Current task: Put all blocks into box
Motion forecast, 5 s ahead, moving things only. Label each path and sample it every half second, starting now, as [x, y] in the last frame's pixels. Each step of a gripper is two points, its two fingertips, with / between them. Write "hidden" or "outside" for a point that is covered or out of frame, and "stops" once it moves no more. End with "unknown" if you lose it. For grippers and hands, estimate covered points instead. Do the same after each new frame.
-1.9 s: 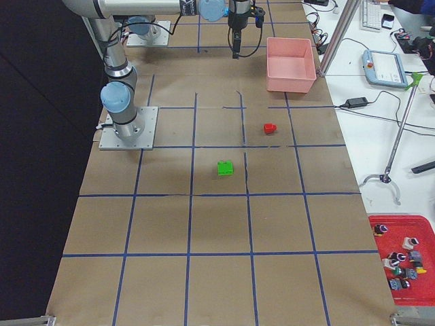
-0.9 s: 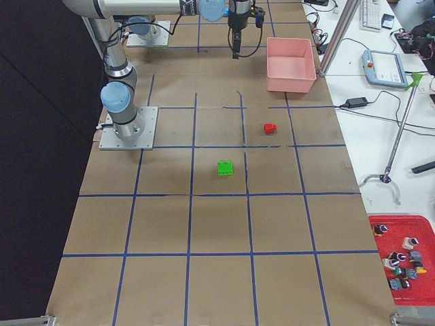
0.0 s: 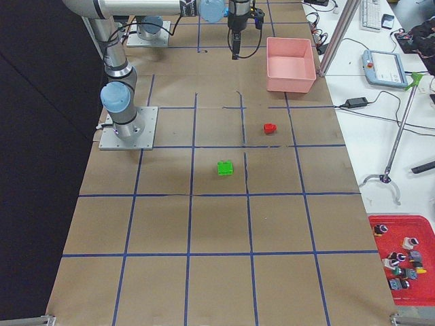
robot's left gripper: outside outside outside outside/[230, 1] [228, 6]/[230, 12] [229, 9]/[230, 16] [228, 12]/[229, 18] [228, 13]/[229, 18] [229, 10]/[230, 14] outside outside
robot's right gripper: [235, 46]/[235, 59] [237, 56]/[239, 69] [243, 90]/[246, 107] [234, 123]/[232, 141] [228, 137]/[225, 155] [232, 151]/[230, 169] [229, 155]/[228, 172] [227, 157]/[227, 174] [225, 158]/[225, 175] [223, 161]/[223, 176] [222, 164]/[223, 175]

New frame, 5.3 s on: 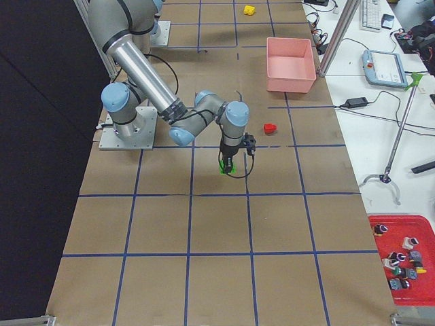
green block: [228, 167] [249, 153] [281, 123] [294, 102] [301, 83] [297, 66] [292, 49] [290, 57] [289, 69] stops
blue block: hidden [283, 9] [284, 35] hidden hidden hidden [285, 60] [285, 60] [285, 60] [285, 60] hidden
robot's left gripper: outside [286, 7]/[287, 12] [288, 35]/[290, 40] [290, 44]/[292, 50] [295, 26]/[299, 34] outside/[294, 2] outside outside outside outside outside/[247, 5]
robot's right gripper: [225, 162]/[225, 173] [250, 148]/[252, 159] [277, 121]/[282, 132] [292, 100]/[298, 110] [298, 80]/[303, 90] [294, 57]/[296, 68] [291, 44]/[290, 54] [293, 42]/[293, 52] [295, 41]/[294, 55] [299, 51]/[300, 63] [287, 82]/[290, 93]

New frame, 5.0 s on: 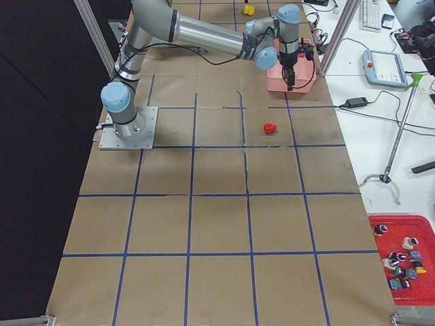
red block: [270, 128] [270, 128] [270, 128] [270, 128] [271, 126] [273, 118] [279, 97] [288, 66] [292, 50] [290, 50] hidden
robot's left gripper: outside/[247, 4] [253, 6]/[249, 12] [253, 10]/[248, 16] [250, 11]/[246, 16] [250, 10]/[247, 14] [251, 10]/[250, 11] [252, 8]/[252, 8] outside outside outside [287, 16]/[288, 16]
robot's right gripper: [287, 78]/[290, 90] [281, 105]/[286, 120] [274, 116]/[281, 130] [266, 121]/[272, 134] [268, 125]/[271, 133] [274, 122]/[276, 127] [282, 98]/[284, 104] [293, 55]/[295, 60] [288, 44]/[290, 51] [288, 40]/[292, 54] [291, 45]/[295, 60]

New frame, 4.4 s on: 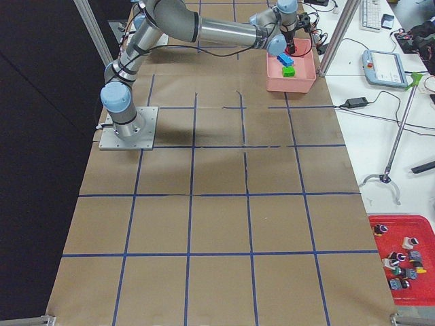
robot's left gripper: outside [287, 13]/[288, 14] [287, 35]/[288, 36] [288, 45]/[289, 47] [284, 29]/[289, 36] [268, 4]/[270, 10] outside/[245, 0] outside stops
robot's right gripper: [287, 39]/[291, 54] [291, 43]/[294, 58] [290, 63]/[293, 78] [274, 67]/[277, 81] [252, 42]/[256, 54] [232, 39]/[234, 53] [226, 43]/[227, 57] stops

